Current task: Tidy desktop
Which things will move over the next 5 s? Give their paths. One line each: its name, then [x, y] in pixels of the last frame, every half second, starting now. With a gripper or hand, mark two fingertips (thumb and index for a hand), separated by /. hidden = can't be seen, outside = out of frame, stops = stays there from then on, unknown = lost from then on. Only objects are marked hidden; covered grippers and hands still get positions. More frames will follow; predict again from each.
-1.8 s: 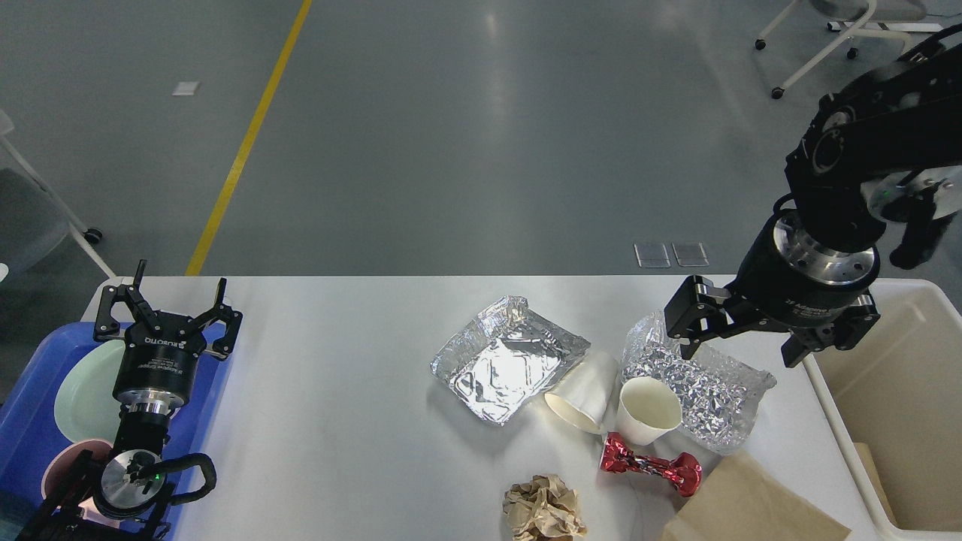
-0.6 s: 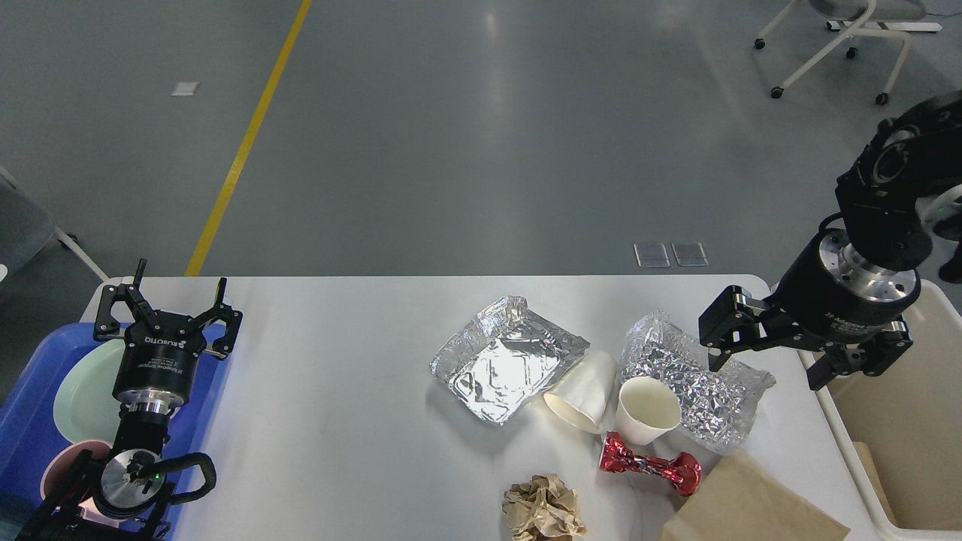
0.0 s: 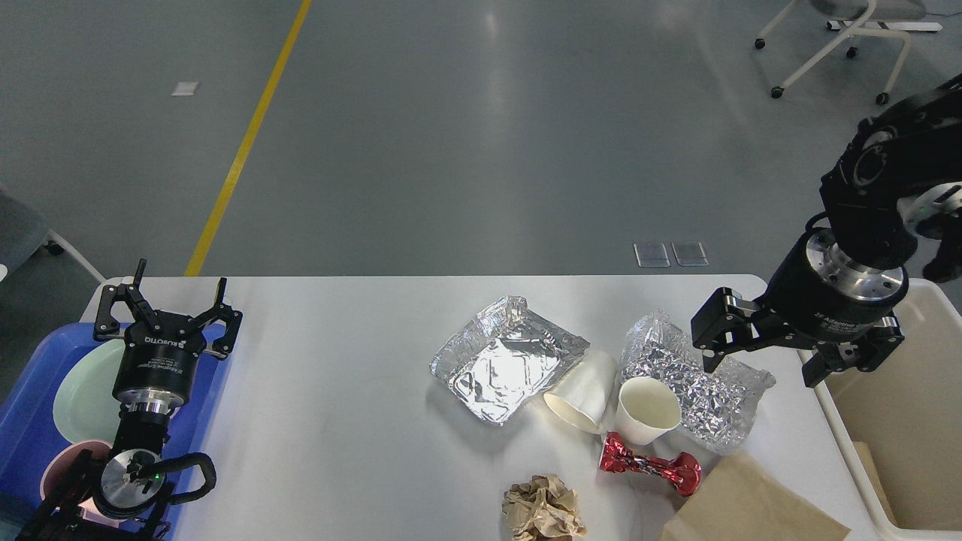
brown paper bag: [755, 515] [755, 515] [755, 515] [755, 515] [755, 515] [755, 517] [760, 522] [763, 522] [783, 508] [818, 489] [812, 421]
crushed red can: [651, 464] [651, 464] [651, 464] [651, 464] [651, 464] [650, 468] [648, 473] [642, 496] [637, 509] stops
robot's right gripper: [716, 366]/[809, 376] [718, 364]/[811, 378] [748, 366]/[841, 385] [779, 493]/[867, 526] outside outside outside outside outside [866, 523]/[866, 523] [863, 401]/[863, 401]

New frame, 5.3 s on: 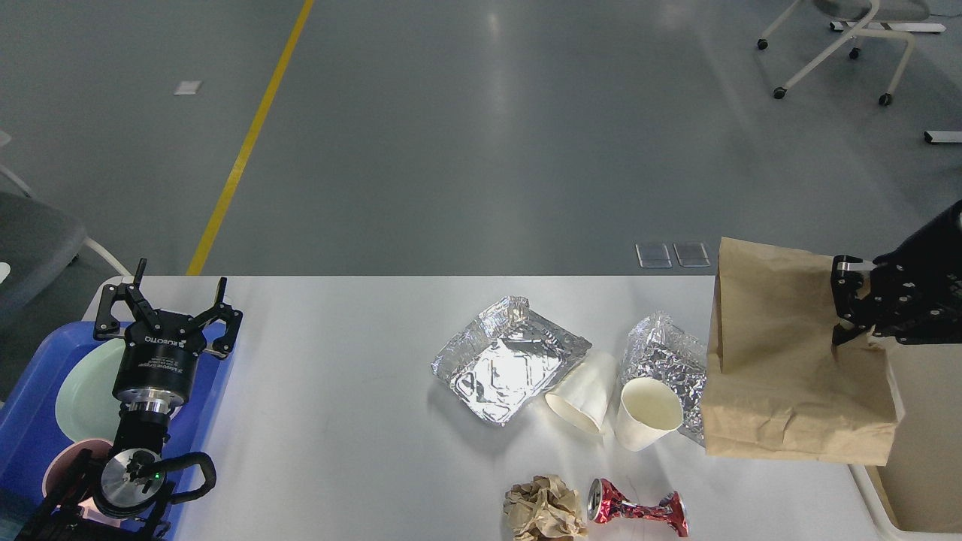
brown paper bag: [794, 358] [871, 358] [933, 378] [926, 414] [911, 436] [910, 444] [911, 467] stops
white and grey wheeled chair: [27, 248] [27, 232] [30, 204] stops
robot's right gripper: [846, 339]/[846, 339] outside outside outside [942, 453]/[950, 458] [918, 421]/outside [915, 385]/outside [866, 331]/[945, 348] [815, 320]/[910, 324] [747, 337]/[846, 345] [742, 336]/[836, 346]

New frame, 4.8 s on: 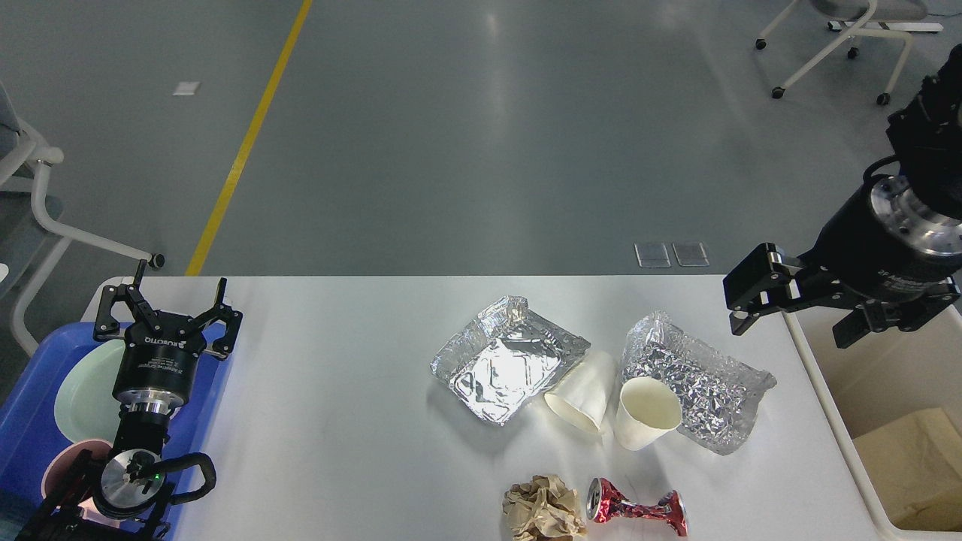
crinkled foil sheet: [693, 383] [693, 383] [693, 383] [693, 383] [693, 382] [693, 377] [704, 361] [715, 345] [739, 330] [760, 319] [798, 335]
white paper cup: [646, 413] [646, 413] [646, 413] [646, 413] [646, 413] [646, 415] [644, 424] [642, 433] stops
white and grey wheeled chair: [30, 203] [30, 203] [30, 203] [30, 194] [30, 185] [31, 173] [37, 158] [42, 144] [48, 133] [53, 123] [56, 117]
robot's right gripper: [743, 328]/[840, 337] [736, 347]/[818, 365] [721, 349]/[773, 403] [697, 382]/[707, 445] [678, 401]/[675, 454] [663, 422]/[663, 422] [678, 428]/[678, 428] [711, 398]/[711, 398] [758, 349]/[758, 349] [826, 346]/[826, 346] [867, 356]/[867, 356]

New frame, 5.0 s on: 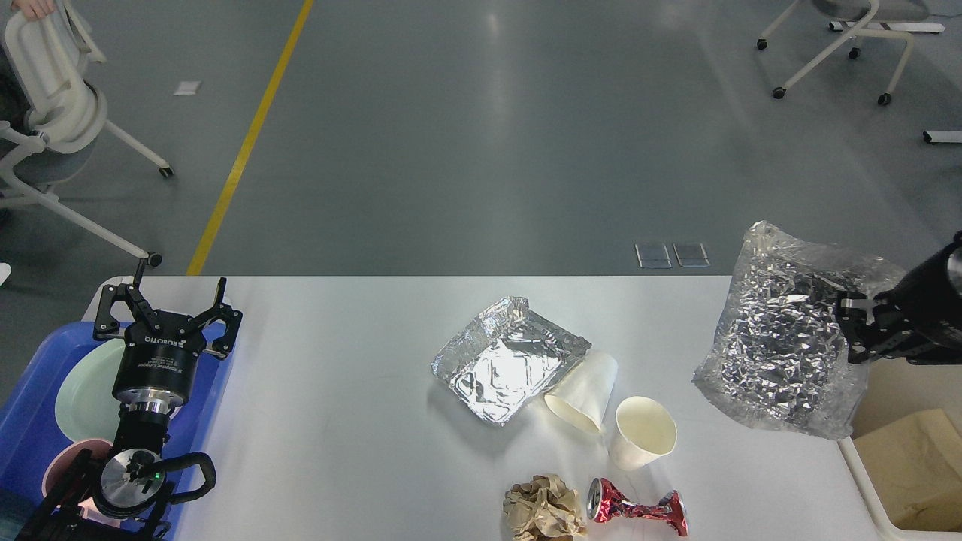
crinkled foil sheet: [792, 334] [900, 350] [913, 370] [904, 401] [891, 419] [872, 430] [852, 422] stops
white and grey wheeled chair: [56, 117] [57, 110] [69, 101] [78, 94] [63, 101] [46, 116] [43, 120] [42, 120] [47, 120] stops
human hand: [53, 8]/[42, 18] [40, 20]/[31, 33] [52, 26]/[43, 37] [35, 28]/[25, 36] outside outside outside outside outside outside outside
robot's right gripper: [859, 356]/[859, 356] outside outside [951, 449]/[951, 449] [922, 436]/outside [924, 408]/outside [890, 294]/outside [787, 260]/[871, 256] [710, 313]/[803, 305] [677, 310]/[768, 305] [551, 309]/[626, 330]

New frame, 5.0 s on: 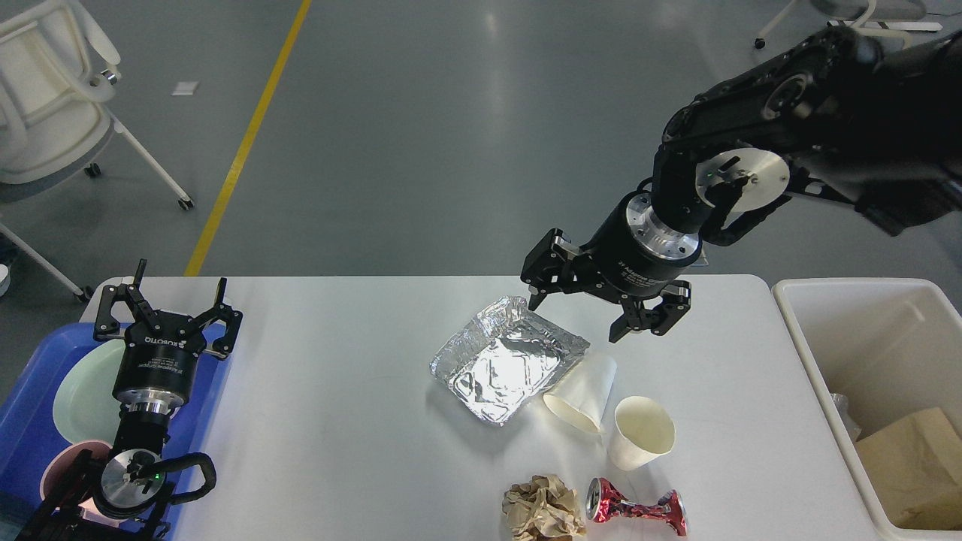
aluminium foil tray: [508, 359] [508, 359] [508, 359] [508, 359] [508, 359] [506, 360] [494, 361] [497, 293] [610, 281] [724, 304] [849, 327]
white and grey wheeled chair: [51, 117] [61, 111] [71, 105] [74, 102] [67, 109] [57, 125] [55, 133] [54, 142] [54, 150] stops
robot's right gripper: [544, 308]/[617, 332] [491, 341]/[540, 387] [481, 386]/[508, 422] [506, 375]/[538, 414] [514, 383]/[541, 419] [519, 406]/[519, 406] [512, 411]/[512, 411] [494, 337]/[494, 337] [684, 284]/[684, 284] [771, 339]/[771, 339] outside

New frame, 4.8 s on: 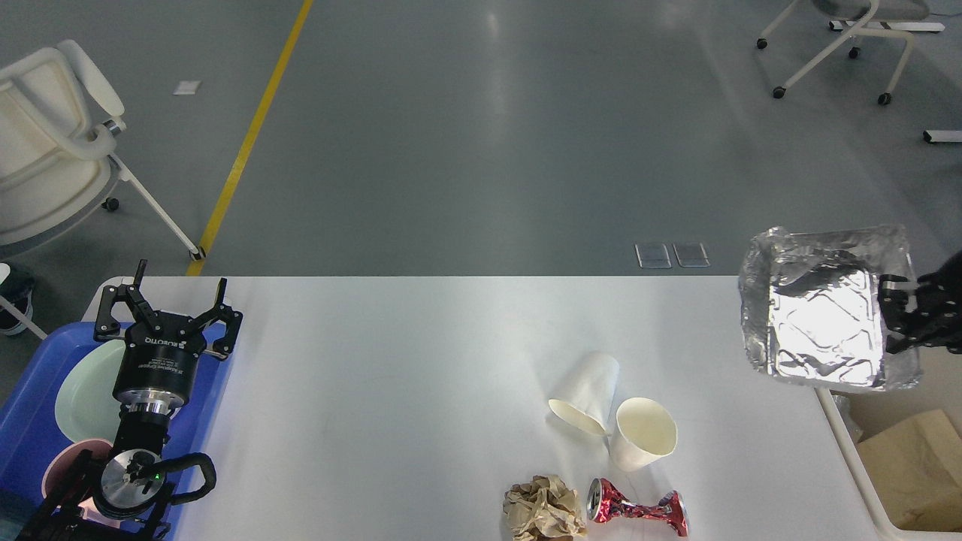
aluminium foil tray: [828, 310] [880, 353] [931, 396] [910, 417] [894, 444] [887, 460] stops
white and grey wheeled chair: [54, 155] [50, 155] [45, 155] [29, 146] [16, 136] [10, 132] [13, 131] [18, 130] [23, 128] stops
robot's right gripper: [885, 347]/[885, 347] outside outside [957, 472]/[957, 472] [932, 440]/outside [941, 416]/outside [916, 312]/outside [829, 293]/[917, 309] [727, 314]/[821, 328] [720, 308]/[812, 323] [712, 357]/[798, 373]

